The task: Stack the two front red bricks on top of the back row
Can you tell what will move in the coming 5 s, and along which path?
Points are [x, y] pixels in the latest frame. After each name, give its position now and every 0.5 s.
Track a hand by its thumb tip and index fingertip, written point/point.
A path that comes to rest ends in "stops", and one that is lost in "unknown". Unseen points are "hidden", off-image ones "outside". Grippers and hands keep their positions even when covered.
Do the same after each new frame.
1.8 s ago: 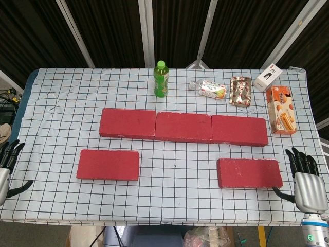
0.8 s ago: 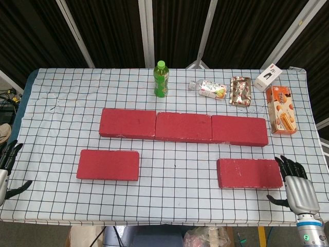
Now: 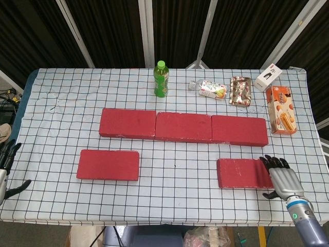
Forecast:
red brick with scuffed edges: [250, 173] [250, 173] [250, 173] [249, 174] [252, 167] [244, 148] [225, 127] [214, 122] [211, 123] stops
left robot hand: [30, 181]/[21, 144] [30, 181]/[21, 144] [30, 179]/[20, 143] [30, 178]/[20, 142] [29, 178]/[19, 141] [30, 177]/[20, 140] [28, 176]/[18, 140] [28, 176]/[16, 139] [27, 175]/[15, 139] stops
right robot hand: [263, 194]/[260, 157] [256, 193]/[251, 158] [247, 192]/[242, 158] [243, 190]/[238, 155] [243, 183]/[239, 146] [235, 164]/[230, 127] [216, 141]/[212, 107] [205, 134]/[201, 102] [203, 135]/[199, 104] stops

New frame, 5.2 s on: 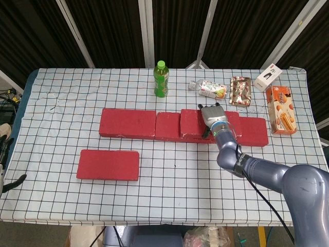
left robot hand: [26, 175]/[13, 138] [26, 175]/[13, 138] [26, 175]/[13, 138] [25, 175]/[13, 138] [25, 174]/[12, 138] [29, 175]/[17, 139] [39, 179]/[30, 143] [55, 179]/[50, 142] [80, 178]/[86, 142] [101, 180]/[111, 146] [102, 181]/[112, 149]
right robot hand: [203, 137]/[199, 105] [204, 137]/[199, 105] [204, 136]/[199, 105] [203, 136]/[199, 105] [207, 133]/[203, 99] [232, 138]/[231, 99] [264, 174]/[273, 133] [275, 188]/[289, 149] [274, 189]/[287, 151] [276, 189]/[290, 151] [276, 188]/[291, 151]

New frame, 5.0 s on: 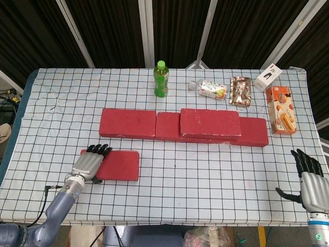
red brick: [108, 165] [108, 165] [108, 165] [111, 160] [117, 147] [126, 130] [134, 118] [144, 118] [147, 118] [149, 119] [149, 120]
left robot hand: [102, 181]/[112, 149] [102, 180]/[113, 148] [102, 180]/[112, 148] [104, 175]/[112, 144] [109, 162]/[120, 131] [119, 144]/[130, 113] [128, 131]/[138, 101] [137, 130]/[148, 102] [140, 130]/[150, 102] [142, 131]/[152, 103] [142, 132]/[152, 104]
right robot hand: [276, 188]/[291, 151] [277, 189]/[292, 151] [276, 190]/[290, 152] [276, 190]/[291, 152] [279, 189]/[295, 152] [282, 187]/[299, 152] [284, 187]/[302, 152] [287, 187]/[305, 153] stops

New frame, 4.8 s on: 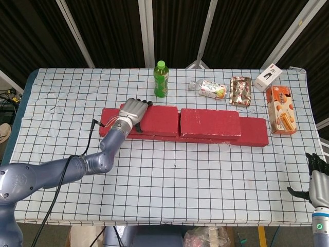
left robot hand: [141, 132]/[152, 104] [143, 132]/[153, 104] [144, 133]/[154, 104] [145, 132]/[155, 103] [145, 132]/[155, 102] [144, 132]/[155, 101] [144, 133]/[155, 102] [144, 134]/[155, 102] [141, 130]/[152, 98] [125, 124]/[133, 94] [103, 122]/[109, 99]

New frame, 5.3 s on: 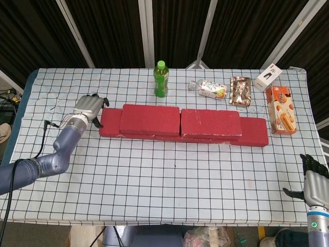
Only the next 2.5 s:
left robot hand: [103, 127]/[108, 105] [109, 131]/[116, 110] [114, 133]/[121, 111] [115, 133]/[122, 112] [110, 133]/[116, 111] [98, 135]/[104, 109]

